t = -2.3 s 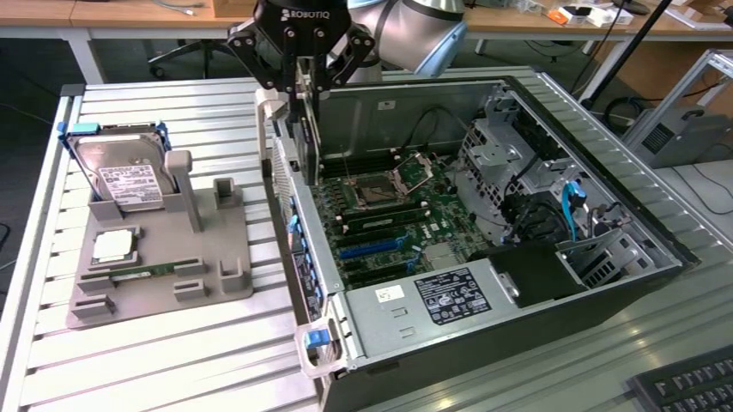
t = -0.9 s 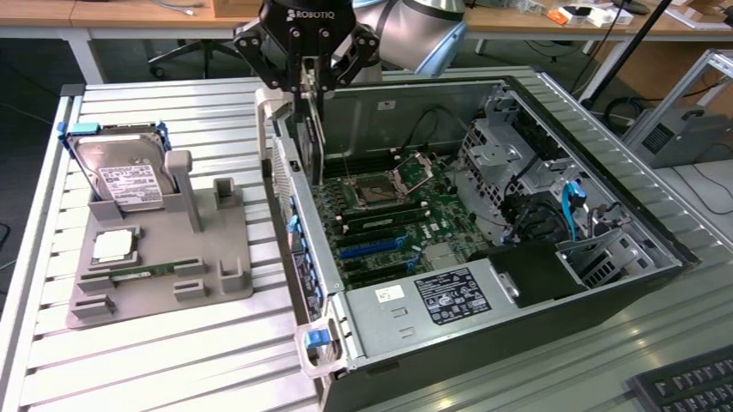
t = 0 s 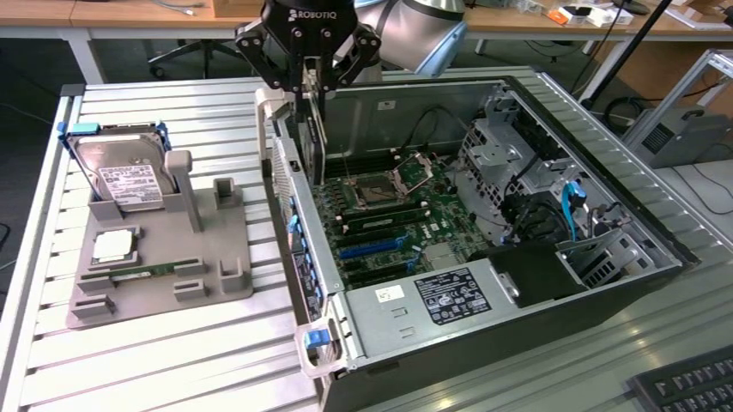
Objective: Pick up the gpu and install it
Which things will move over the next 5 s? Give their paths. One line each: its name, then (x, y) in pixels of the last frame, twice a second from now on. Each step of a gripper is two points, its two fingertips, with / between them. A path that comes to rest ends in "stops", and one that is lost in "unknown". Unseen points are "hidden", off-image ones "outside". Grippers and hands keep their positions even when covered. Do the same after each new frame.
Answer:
graphics card: (314, 130) (315, 130) (315, 130) (316, 130) (317, 130) (319, 130) (322, 130) (325, 131) (329, 131) (333, 132) (337, 133)
gripper: (316, 114)/(300, 114) (317, 113)/(301, 114) (317, 113)/(302, 114) (319, 113)/(303, 114) (320, 113)/(304, 114) (321, 113)/(306, 114) (325, 113)/(309, 114) (329, 113)/(314, 114) (333, 114)/(318, 114) (336, 115)/(321, 115) (340, 116)/(325, 117)

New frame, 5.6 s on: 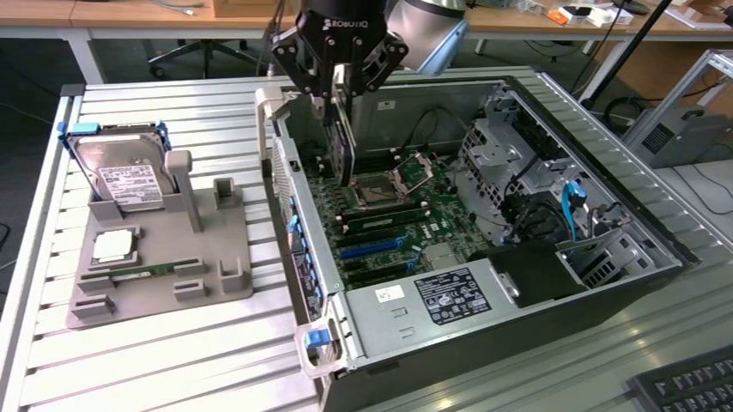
graphics card: (341, 134) (344, 134) (346, 135) (347, 136) (348, 136) (350, 137) (351, 138) (352, 139) (354, 139) (357, 140) (361, 141)
gripper: (342, 117)/(328, 118) (345, 118)/(330, 119) (346, 119)/(332, 120) (348, 119)/(333, 120) (349, 120)/(335, 121) (350, 120)/(336, 121) (351, 120)/(337, 121) (353, 121)/(338, 122) (356, 123)/(342, 124) (361, 125)/(347, 126) (363, 125)/(349, 126)

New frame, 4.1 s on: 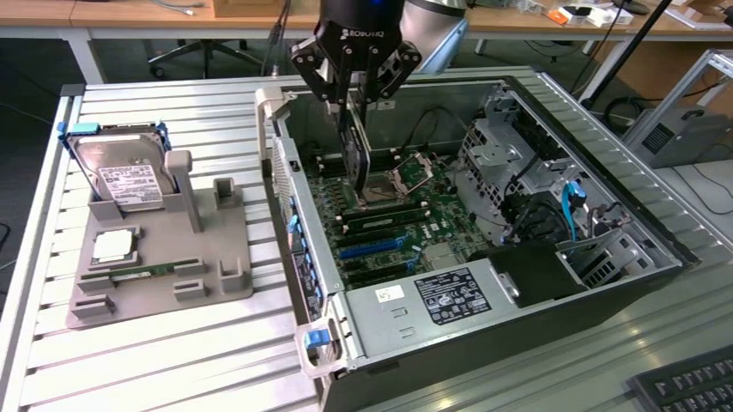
graphics card: (354, 140) (358, 140) (361, 141) (363, 141) (366, 141) (369, 141) (372, 141) (376, 141) (379, 141) (383, 141) (386, 141)
gripper: (356, 123)/(342, 124) (362, 125)/(348, 126) (363, 125)/(349, 126) (365, 125)/(351, 126) (367, 125)/(353, 126) (370, 126)/(356, 127) (373, 126)/(359, 127) (376, 126)/(362, 127) (380, 126)/(366, 127) (384, 127)/(370, 128) (386, 127)/(373, 128)

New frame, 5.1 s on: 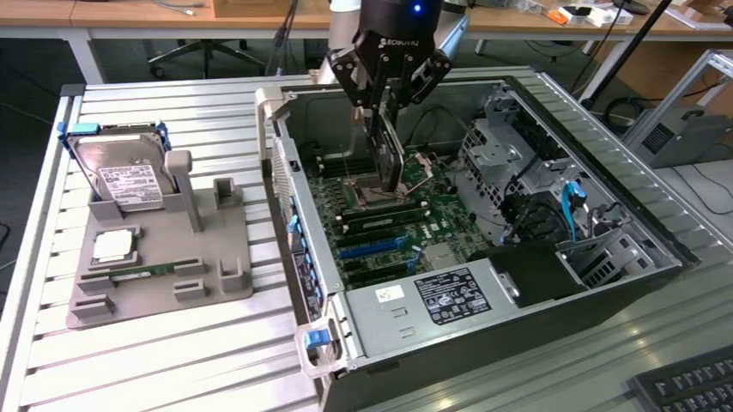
graphics card: (386, 141) (390, 141) (393, 141) (396, 141) (399, 141) (402, 142) (405, 142) (408, 142) (411, 142) stops
gripper: (387, 127)/(373, 128) (390, 127)/(377, 128) (393, 127)/(380, 128) (396, 128)/(383, 128) (398, 128)/(385, 129) (401, 128)/(388, 129) (404, 128)/(391, 129) (408, 128)/(395, 129) (410, 128)/(397, 129) (413, 129)/(400, 130) (416, 129)/(404, 130)

